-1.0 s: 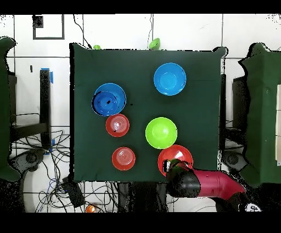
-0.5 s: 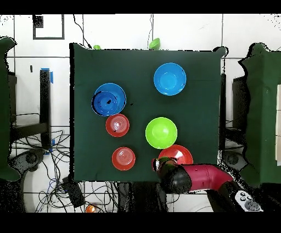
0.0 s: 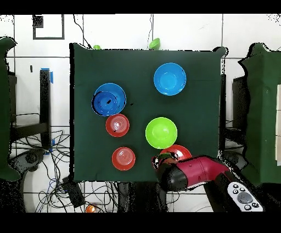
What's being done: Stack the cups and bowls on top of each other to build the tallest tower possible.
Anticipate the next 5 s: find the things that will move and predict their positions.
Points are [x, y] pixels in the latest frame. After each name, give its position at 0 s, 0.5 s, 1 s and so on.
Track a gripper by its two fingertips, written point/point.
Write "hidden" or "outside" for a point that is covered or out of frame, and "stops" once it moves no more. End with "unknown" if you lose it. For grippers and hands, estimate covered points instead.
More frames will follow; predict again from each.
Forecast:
green bowl: [161, 133] [161, 133] [161, 133] [161, 133] [161, 133] [161, 133] [161, 133] [161, 133] [160, 136] [161, 144] [166, 159]
gripper: [158, 155]/[166, 153] [159, 144]/[167, 141] [161, 137]/[169, 135] [167, 136]/[175, 134] [171, 137]/[179, 135] [171, 134]/[178, 132] [166, 134]/[174, 132] [169, 133]/[170, 133] [169, 133]/[170, 132] [174, 139]/[174, 139] [179, 155]/[179, 155]

